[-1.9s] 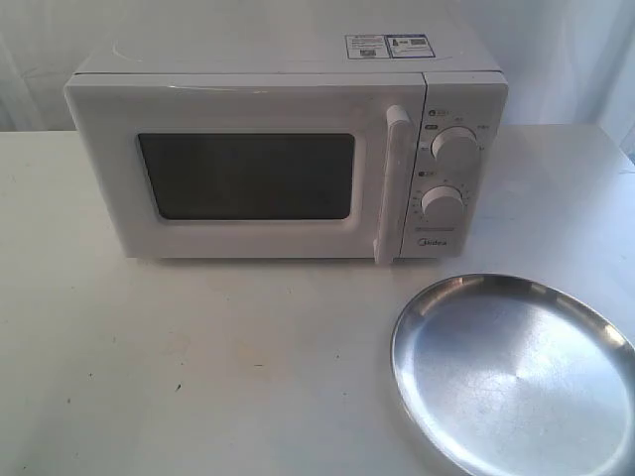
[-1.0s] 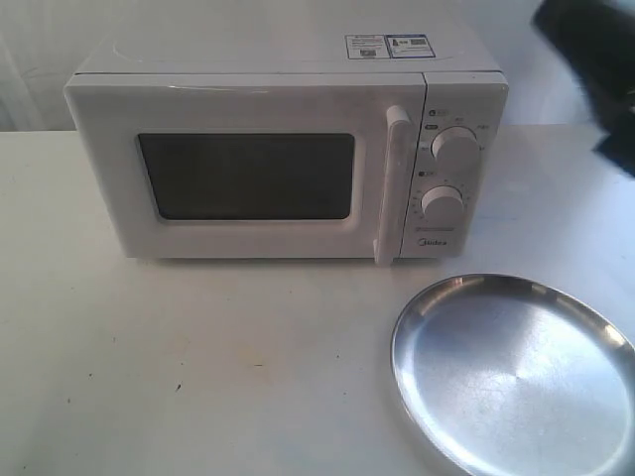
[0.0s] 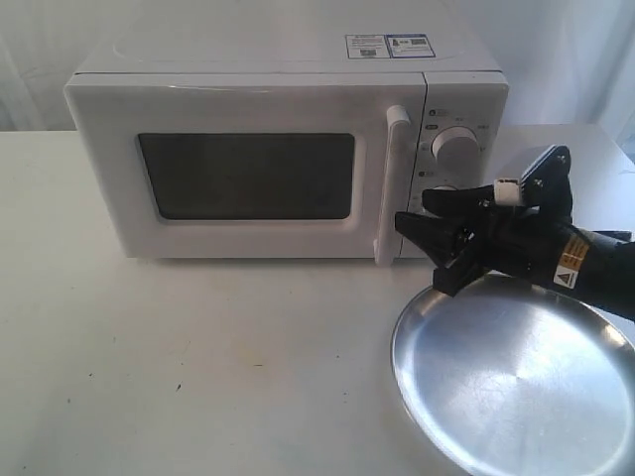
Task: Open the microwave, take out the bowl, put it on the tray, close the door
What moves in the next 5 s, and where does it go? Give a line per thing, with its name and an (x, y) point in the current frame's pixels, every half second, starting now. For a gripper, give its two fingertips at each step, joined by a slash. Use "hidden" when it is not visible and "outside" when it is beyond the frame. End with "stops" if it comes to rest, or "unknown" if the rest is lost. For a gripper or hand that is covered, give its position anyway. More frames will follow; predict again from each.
white microwave door: (246, 169) (246, 169) (246, 169) (246, 169) (246, 169) (244, 184) (242, 210) (230, 228) (216, 244) (175, 271) (126, 289)
robot's right gripper: (396, 220)/(422, 197) (367, 215)/(390, 190) (375, 206)/(385, 196) (370, 218)/(379, 208) (371, 222)/(379, 213) (351, 313)/(352, 300) (354, 315)/(356, 301) (361, 381)/(364, 363) (396, 343)/(396, 343) (323, 326)/(323, 326) (331, 278)/(331, 278)

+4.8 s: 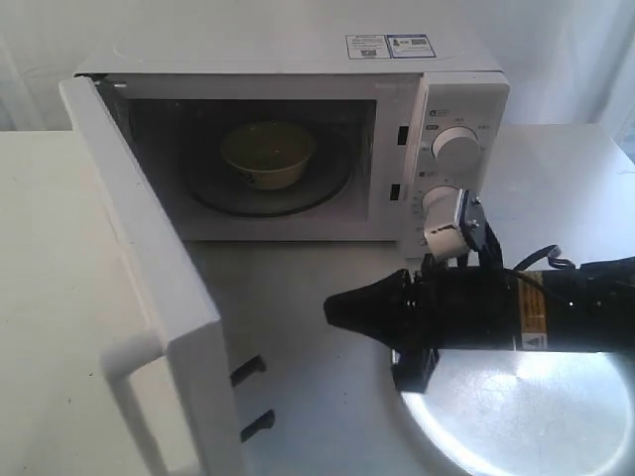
white microwave door: (151, 288) (88, 291) (62, 293) stops
cream bowl: (268, 156) (268, 156) hidden hidden (276, 145) hidden hidden hidden (541, 367) stops
robot's right gripper: (323, 317)/(323, 317) (298, 203)/(298, 203) (251, 189)/(276, 152) (236, 188)/(253, 152) (256, 182)/(258, 179) (237, 196)/(240, 192) (452, 351)/(457, 348) (468, 374)/(487, 364) (370, 291)/(372, 290) (66, 161)/(66, 161) outside

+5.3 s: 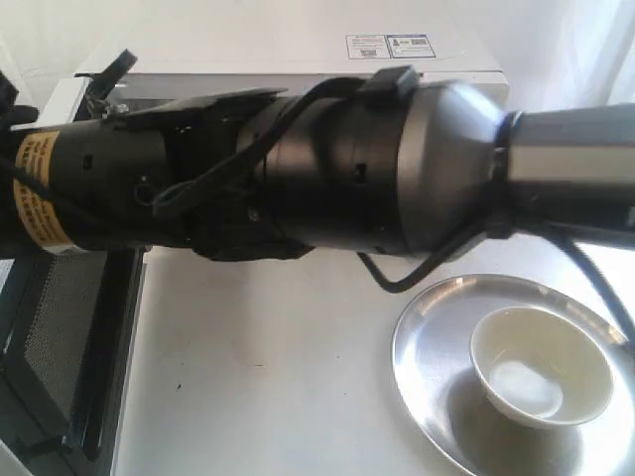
white microwave door: (62, 293) (67, 294) (175, 278) (226, 200) (246, 169) stops
robot's right gripper: outside outside (14, 219)/(14, 219) (340, 123)/(340, 123) (166, 130)/(166, 130) (318, 114)/(318, 114) (495, 132)/(495, 132) outside outside outside outside

